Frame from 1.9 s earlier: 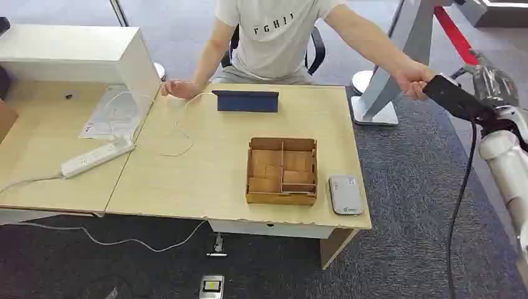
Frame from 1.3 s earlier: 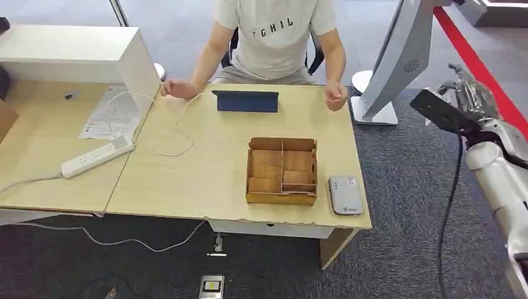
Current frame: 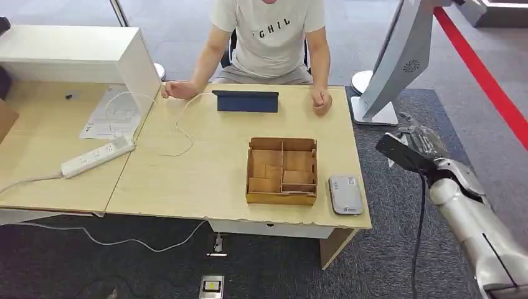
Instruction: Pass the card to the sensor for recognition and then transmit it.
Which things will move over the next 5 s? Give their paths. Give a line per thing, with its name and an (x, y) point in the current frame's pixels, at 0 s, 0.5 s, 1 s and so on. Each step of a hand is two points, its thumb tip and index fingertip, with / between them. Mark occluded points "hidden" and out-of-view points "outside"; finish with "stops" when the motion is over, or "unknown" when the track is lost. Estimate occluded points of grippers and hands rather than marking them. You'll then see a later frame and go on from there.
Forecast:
white card: (395, 154) (387, 169) (378, 184) (363, 172) (357, 158) (361, 164) (363, 176) (357, 186) (362, 191) (366, 194) (365, 198)
robot hand: (401, 155)/(396, 135) (393, 169)/(388, 148) (383, 184)/(380, 161) (367, 175)/(361, 156) (360, 164)/(352, 144) (365, 170)/(357, 149) (368, 179)/(361, 159) (363, 187)/(357, 167) (368, 191)/(362, 172) (371, 194)/(365, 175) (370, 198)/(365, 179)

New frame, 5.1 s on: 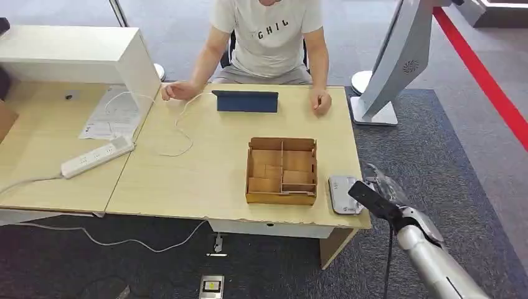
white card: (365, 199) (363, 158) (361, 116) (360, 75) (342, 64) (330, 73) hidden hidden hidden hidden hidden
robot hand: (370, 198)/(365, 180) (367, 153)/(362, 133) (364, 107)/(359, 85) (361, 61)/(356, 38) (345, 66)/(340, 46) (338, 74)/(333, 56) (342, 81)/(332, 37) (388, 85)/(382, 51) (404, 136)/(396, 89) (384, 164)/(378, 113) (355, 186)/(353, 133)
human hand on the right: (315, 104)/(318, 114) (314, 91)/(323, 103) (313, 77)/(328, 91) (312, 64)/(332, 80) (329, 73)/(342, 94) (323, 77)/(332, 97) (319, 79)/(328, 88) (308, 92)/(314, 99) (311, 101)/(319, 112) (310, 104)/(320, 114) (308, 104)/(320, 113)

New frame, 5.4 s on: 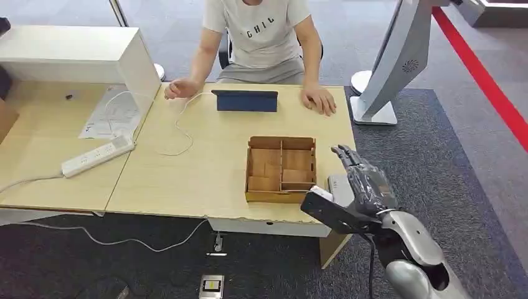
robot hand: (332, 203)/(332, 149) (316, 208)/(317, 149) (304, 202)/(302, 144) (304, 198)/(305, 143) (307, 196)/(311, 144) (310, 193)/(317, 144) (314, 193)/(318, 142) (316, 194)/(318, 141) (310, 202)/(309, 146) (304, 204)/(302, 148) (299, 201)/(296, 147)
human hand on the left: (176, 94)/(167, 97) (177, 96)/(168, 100) (179, 96)/(170, 100) (181, 96)/(172, 100) (182, 96)/(174, 101) (191, 94)/(184, 99) (229, 82)/(223, 89) (260, 73)/(255, 82) (259, 76)/(253, 83) stops
human hand on the right: (306, 105)/(320, 113) (305, 104)/(319, 113) (306, 103)/(319, 112) (306, 103)/(318, 111) (307, 103)/(318, 110) (302, 99)/(312, 107) (278, 83)/(278, 92) (259, 71)/(252, 81) (262, 76)/(257, 83) (278, 80)/(276, 85) (303, 82)/(305, 88)

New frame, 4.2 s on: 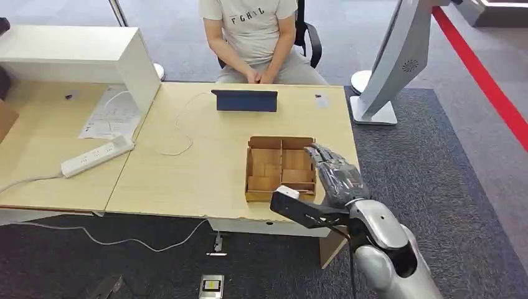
robot hand: (308, 206)/(306, 148) (302, 203)/(300, 148) (297, 200)/(293, 147) (296, 209)/(291, 156) (295, 207)/(287, 155) (292, 204)/(283, 154) (290, 206)/(281, 158) (290, 210)/(281, 163) (291, 213)/(281, 167) (292, 213)/(283, 167) (295, 212)/(286, 167)
human hand on the right: (263, 78)/(259, 84) (288, 81)/(288, 86) (313, 83)/(317, 88) (324, 84)/(330, 89) stops

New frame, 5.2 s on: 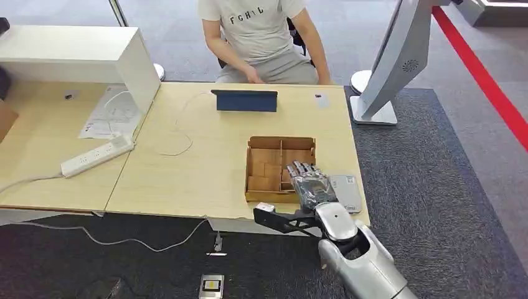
small wooden divider: (298, 186) (298, 186) (298, 186) (298, 190) (297, 186) (295, 180) (300, 128) (306, 76) (306, 65) (304, 67) (304, 76)
robot hand: (296, 211)/(288, 167) (298, 210)/(289, 167) (298, 208)/(291, 171) (297, 199)/(296, 167) (296, 194)/(297, 165) (295, 189)/(296, 164) (300, 138)/(302, 108) (306, 87)/(308, 51) (307, 74)/(306, 43) (306, 85)/(302, 46) (386, 89)/(385, 47)
human hand on the left: (263, 81)/(257, 85) (263, 81)/(257, 85) (263, 81)/(256, 85) (261, 81)/(254, 85) (260, 81)/(254, 85) (259, 81)/(253, 85) (257, 81)/(251, 85) stops
human hand on the right: (321, 83)/(327, 88) (321, 83)/(327, 88) (319, 83)/(325, 88) (319, 83)/(326, 88) (319, 83)/(326, 88) (318, 83)/(326, 88) (306, 67)/(315, 74) (294, 52)/(305, 60) (294, 55)/(302, 63) (298, 60)/(305, 69) (299, 72)/(306, 79)

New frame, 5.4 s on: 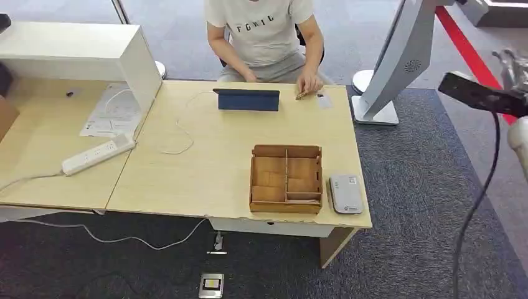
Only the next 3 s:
small wooden divider: (304, 93) (302, 96) (297, 95) (294, 97) (293, 99) (294, 99) (295, 94)
human hand on the left: (257, 80)/(252, 84) (256, 83)/(251, 87) (255, 83)/(250, 88) (255, 83)/(250, 88) (256, 83)/(251, 88) (253, 81)/(248, 86) (219, 88)/(214, 93)
human hand on the right: (300, 88)/(307, 93) (296, 93)/(303, 98) (293, 92)/(299, 98) (291, 92)/(296, 100) (291, 93)/(297, 101) (292, 93)/(298, 101) (294, 88)/(299, 95)

